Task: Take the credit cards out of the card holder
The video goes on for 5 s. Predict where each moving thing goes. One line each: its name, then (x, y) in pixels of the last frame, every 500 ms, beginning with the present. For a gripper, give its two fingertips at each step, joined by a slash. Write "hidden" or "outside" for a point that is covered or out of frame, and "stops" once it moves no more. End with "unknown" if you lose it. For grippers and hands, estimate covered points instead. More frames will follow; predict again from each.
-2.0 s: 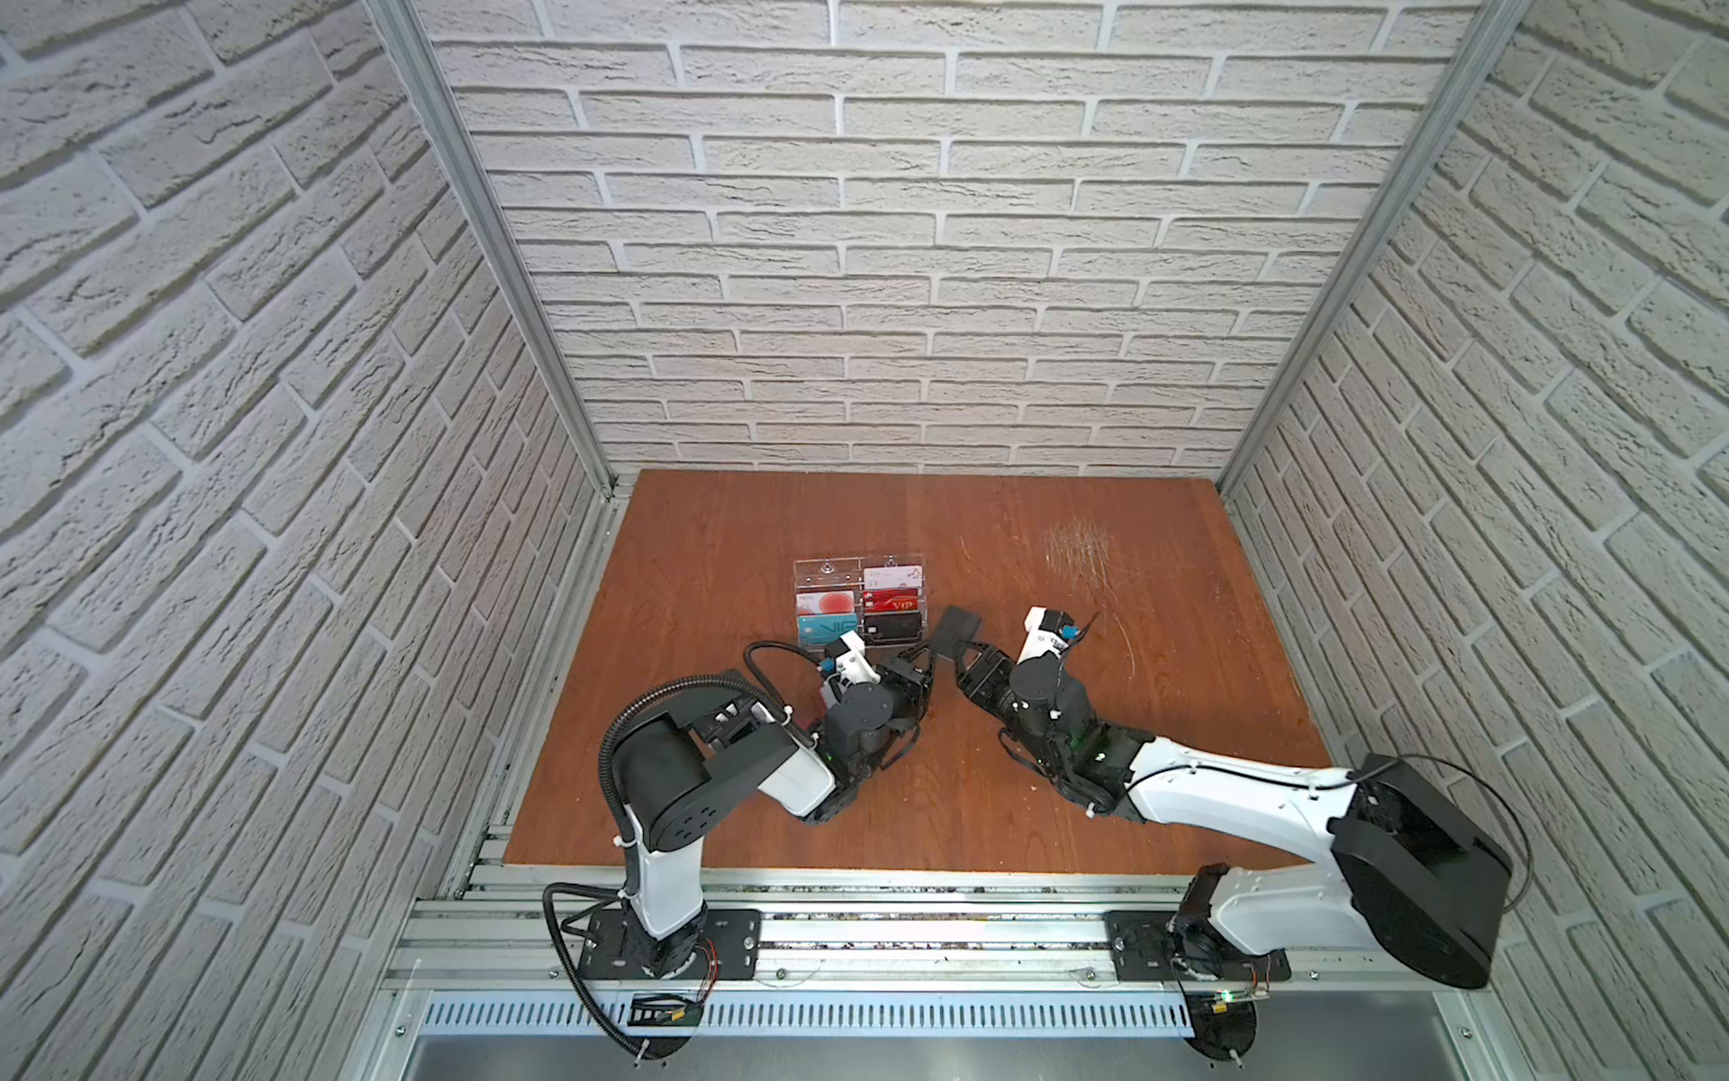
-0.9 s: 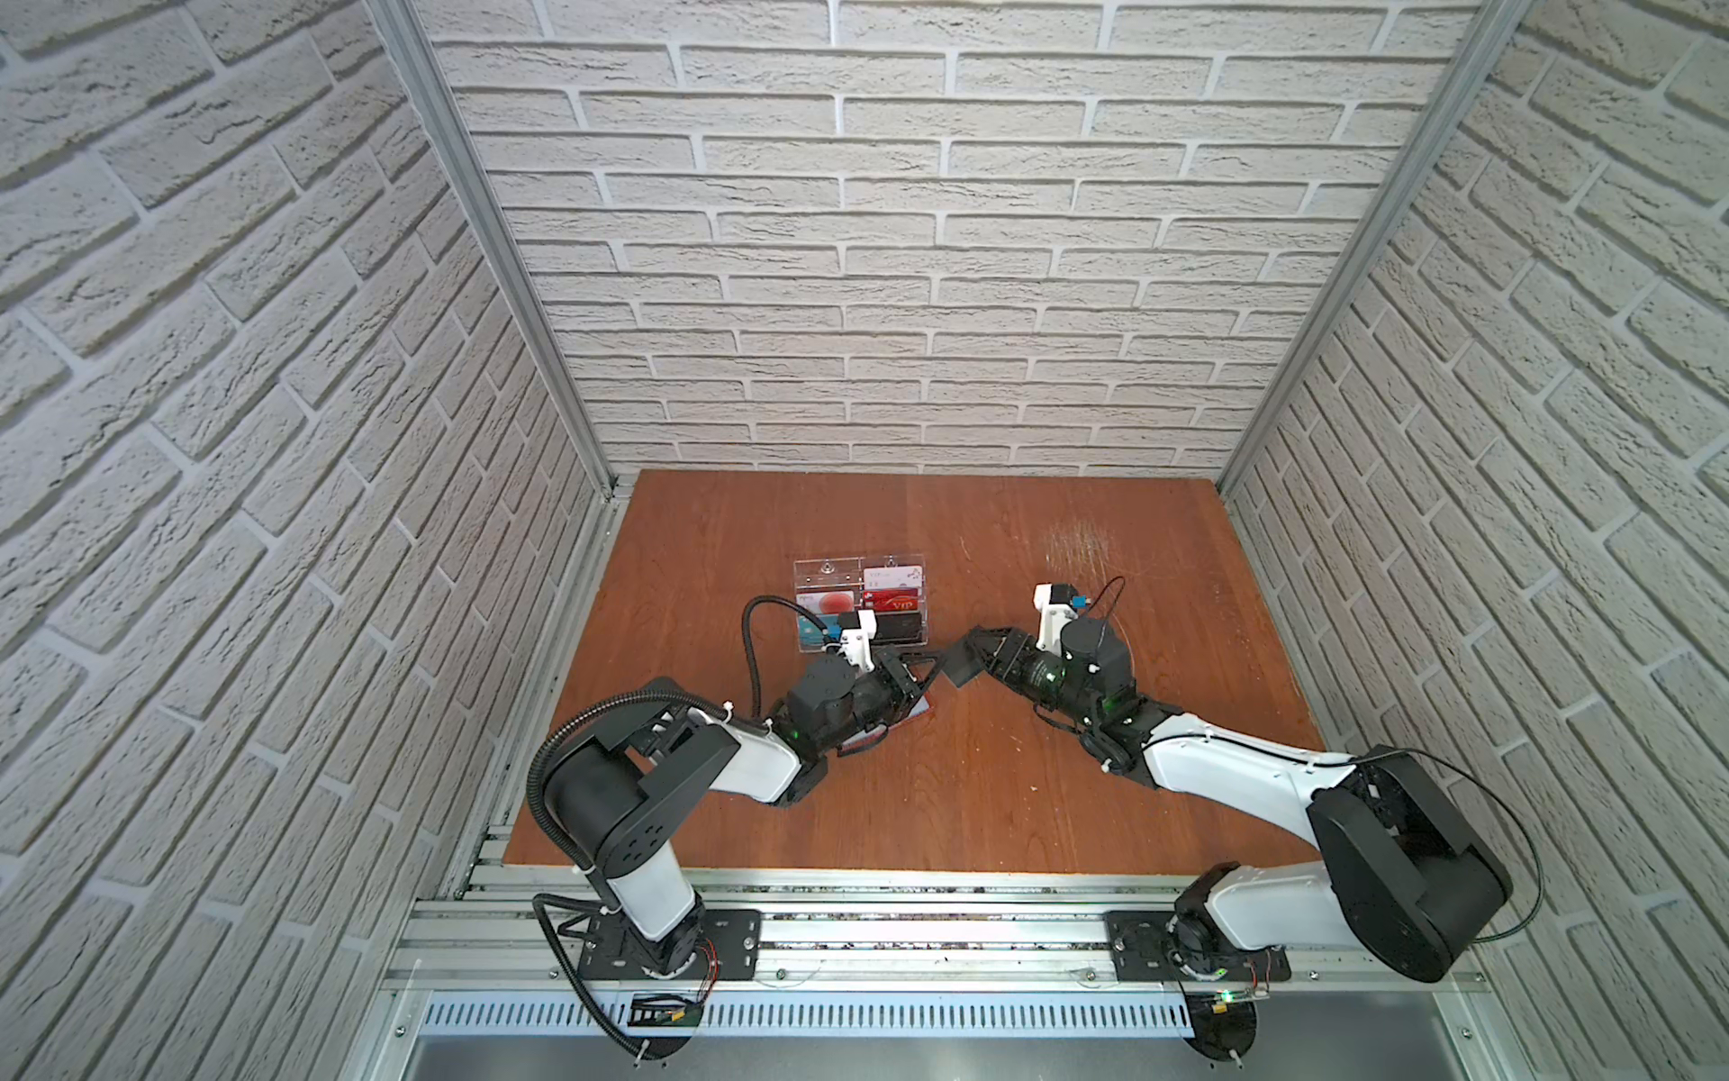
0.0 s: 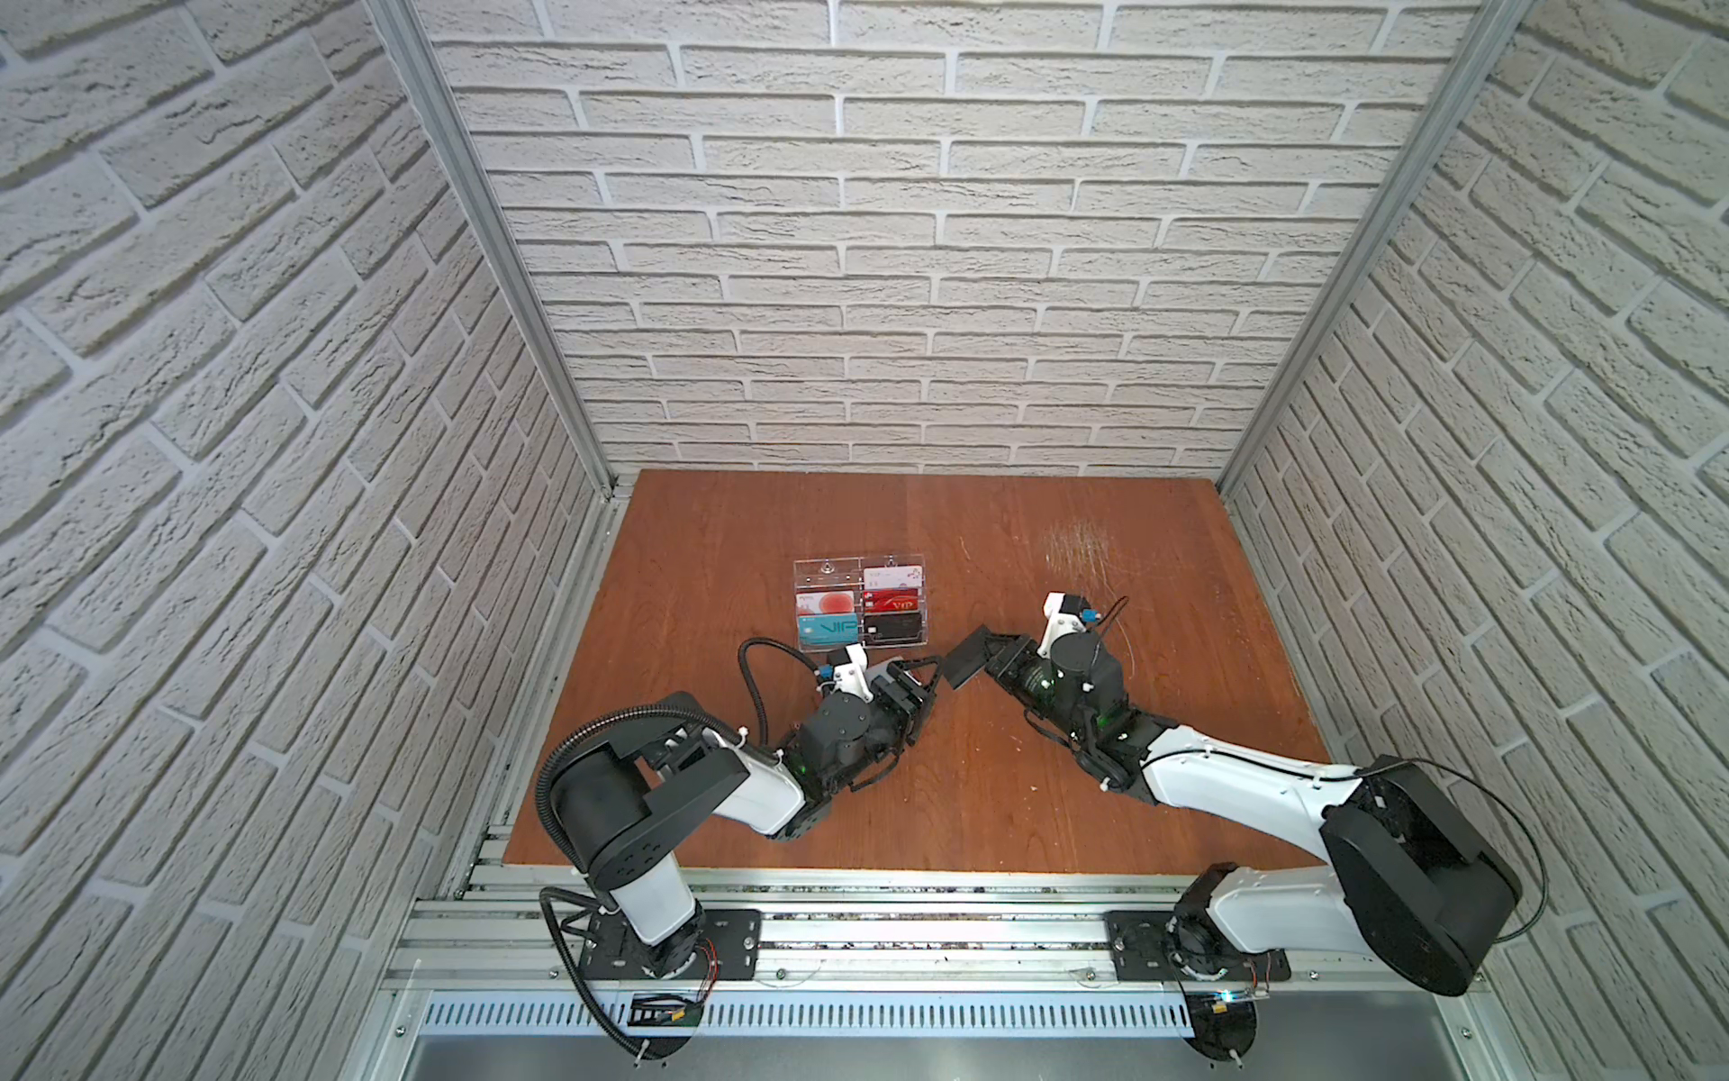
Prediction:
black credit card: (964, 657) (956, 657) (952, 655) (923, 652) (863, 659) (838, 666) (842, 667) (839, 662) (829, 645) hidden hidden
left gripper: (929, 659)/(937, 681) (924, 662)/(937, 678) (922, 662)/(934, 676) (892, 659)/(901, 671) (832, 658)/(837, 669) (811, 661)/(812, 671) (819, 661)/(819, 672) (819, 655)/(819, 668) (810, 633)/(808, 658) (797, 604)/(788, 664) (799, 608)/(783, 670)
right gripper: (983, 638)/(981, 659) (978, 640)/(973, 659) (974, 639)/(969, 659) (958, 633)/(961, 663) (929, 662)/(945, 696) (894, 680)/(914, 710) (863, 675)/(882, 703) (857, 672)/(876, 703) (845, 650)/(856, 668) (895, 612)/(905, 625) (899, 598)/(909, 612)

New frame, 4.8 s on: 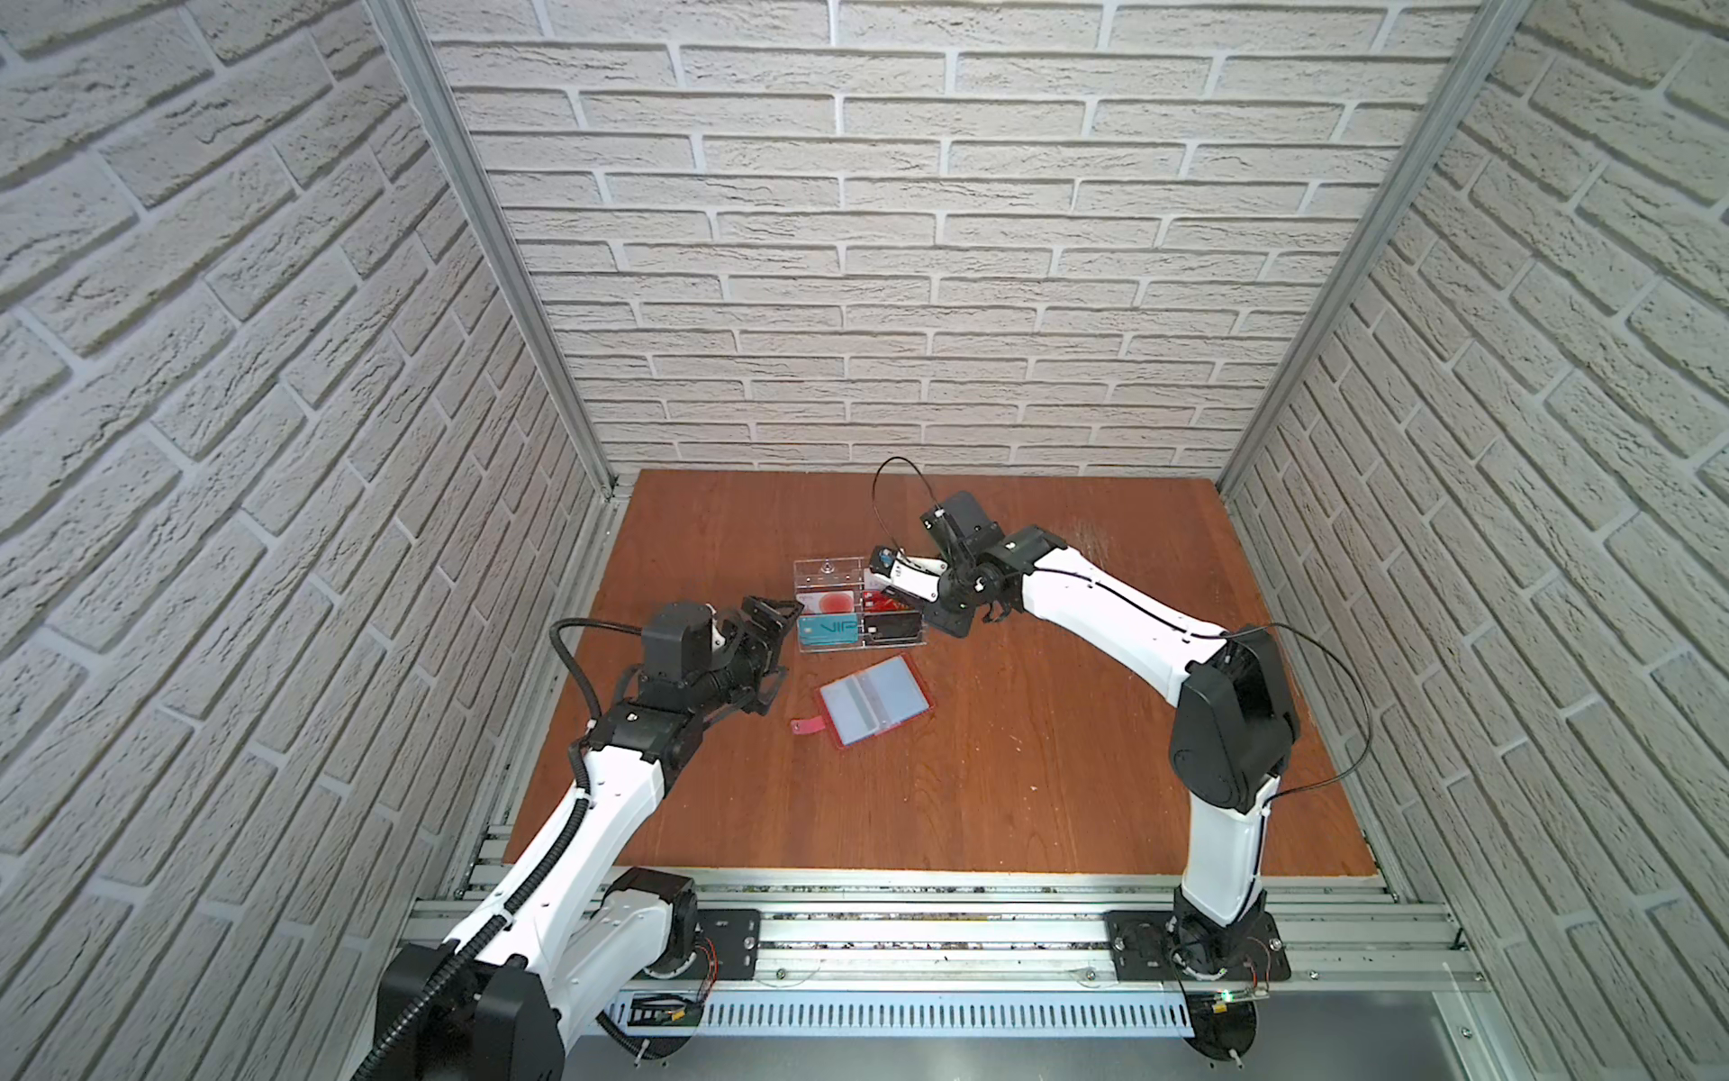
right gripper: (908, 600)/(918, 613) (886, 596)/(895, 609) (865, 592)/(872, 604) (848, 589)/(854, 599) stops

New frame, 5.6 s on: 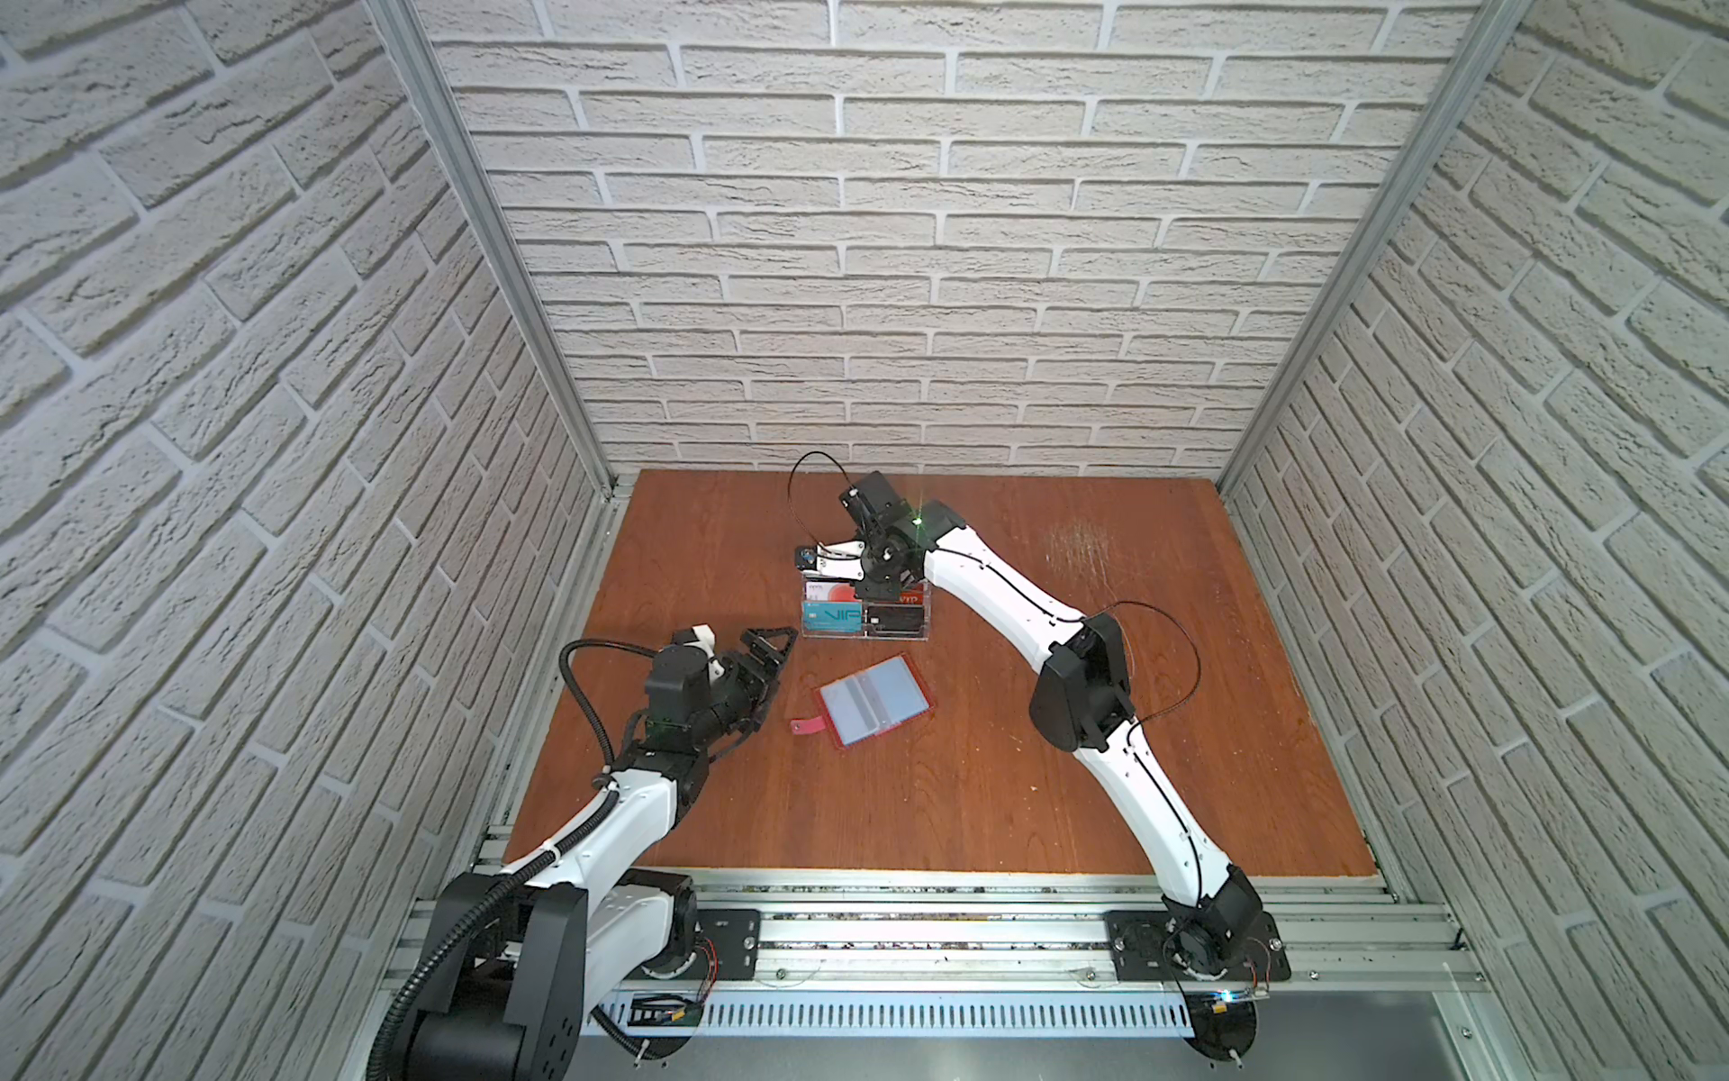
left gripper: (794, 632)/(775, 678) (794, 605)/(780, 648) (822, 567)/(819, 596) (844, 550)/(847, 573) (850, 542)/(853, 568) (857, 535)/(859, 564) (849, 540)/(853, 571) (833, 552)/(839, 587) (816, 565)/(824, 603) (765, 596)/(773, 634) (713, 627)/(721, 665)
right gripper: (854, 584)/(859, 595) (863, 579)/(883, 595) (920, 585)/(943, 616) (952, 593)/(970, 631) (948, 596)/(967, 634) (944, 599)/(963, 637) (962, 603)/(977, 642) (994, 608)/(1002, 649) (1027, 613)/(1027, 657) (1051, 630)/(1050, 672) (1075, 646)/(1072, 686)

